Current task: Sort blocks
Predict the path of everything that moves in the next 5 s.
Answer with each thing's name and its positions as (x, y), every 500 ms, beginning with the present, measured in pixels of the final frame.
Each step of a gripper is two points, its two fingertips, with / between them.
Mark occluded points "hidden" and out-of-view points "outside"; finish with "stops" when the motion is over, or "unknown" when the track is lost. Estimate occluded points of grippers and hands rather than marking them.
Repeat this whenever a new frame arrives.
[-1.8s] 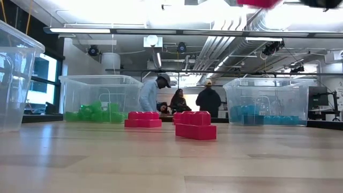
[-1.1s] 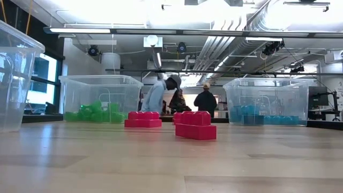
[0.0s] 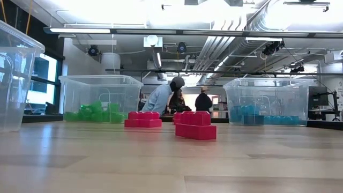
robot's left gripper: outside outside outside outside outside outside (49, 25)/outside outside outside outside outside

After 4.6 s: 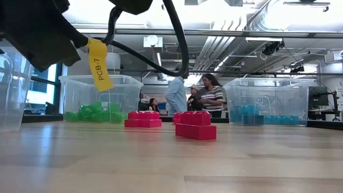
blue block: hidden hidden hidden (0, 123) (0, 123) (0, 123) (30, 122) (80, 120) (110, 118) (112, 118) (115, 118)
robot's left gripper: outside outside outside (20, 80)/(20, 80) outside outside outside (45, 94)/(45, 94) (103, 66)/(103, 66) (142, 16)/(142, 16) (131, 50)/(102, 46)

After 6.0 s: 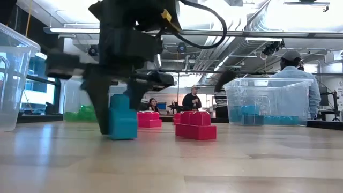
blue block: (122, 117) (131, 56) (141, 7) (149, 2) (155, 0) (177, 2) (209, 12) (249, 47) (247, 65) (250, 97) (252, 113)
robot's left gripper: (128, 132)/(110, 132) (138, 51)/(131, 47) (146, 17)/(142, 12) (159, 2)/outside outside outside (122, 14)/(114, 1) (127, 5)/outside (134, 5)/outside outside (137, 4)/outside
robot's right gripper: outside outside outside outside outside outside (217, 10)/(217, 10) (253, 44)/(253, 44) (249, 64)/(249, 64) (253, 72)/(258, 72) (247, 39)/(255, 45)

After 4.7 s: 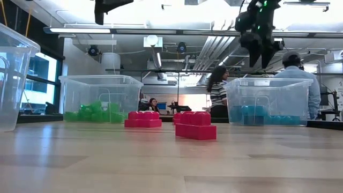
red block: hidden hidden hidden hidden hidden hidden (278, 14) (261, 50) (263, 94) (269, 111) (271, 115)
robot's left gripper: outside (137, 10)/outside (138, 9)/outside (138, 9)/outside (138, 9)/outside (138, 9)/outside (138, 1)/outside outside stops
robot's right gripper: (256, 66)/(263, 68) (242, 18)/(251, 27) outside outside outside outside (336, 48)/(336, 49) (242, 51)/(242, 51) (255, 71)/(262, 73) (224, 27)/(232, 39) (202, 73)/(215, 86)

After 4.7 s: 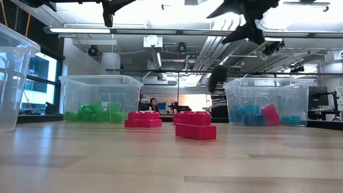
red block: (196, 126) (199, 126) (202, 126) (180, 65) hidden hidden hidden hidden (61, 3) hidden hidden
robot's left gripper: outside outside outside outside outside outside outside outside (75, 10)/(76, 0) outside outside
robot's right gripper: (213, 28)/(221, 44) (190, 96)/(206, 105) (203, 138)/(219, 138) (185, 76)/(185, 76) outside outside outside outside (181, 12)/(188, 18) (182, 25)/(187, 30) (183, 25)/(187, 31)

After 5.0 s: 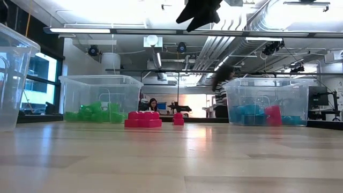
robot's left gripper: outside outside (122, 93)/(140, 76) (131, 103)/(149, 100) (129, 121)/(148, 121) (122, 121)/(140, 123) (131, 126)/(137, 126) (104, 76)/(106, 73) outside outside outside
robot's right gripper: (183, 25)/(187, 31) (178, 5)/(180, 18) (178, 5)/(181, 17) (179, 8)/(182, 20) (180, 11)/(184, 22) (182, 13)/(185, 24) (183, 14)/(186, 25) (183, 14)/(186, 25) (181, 18)/(184, 26) stops

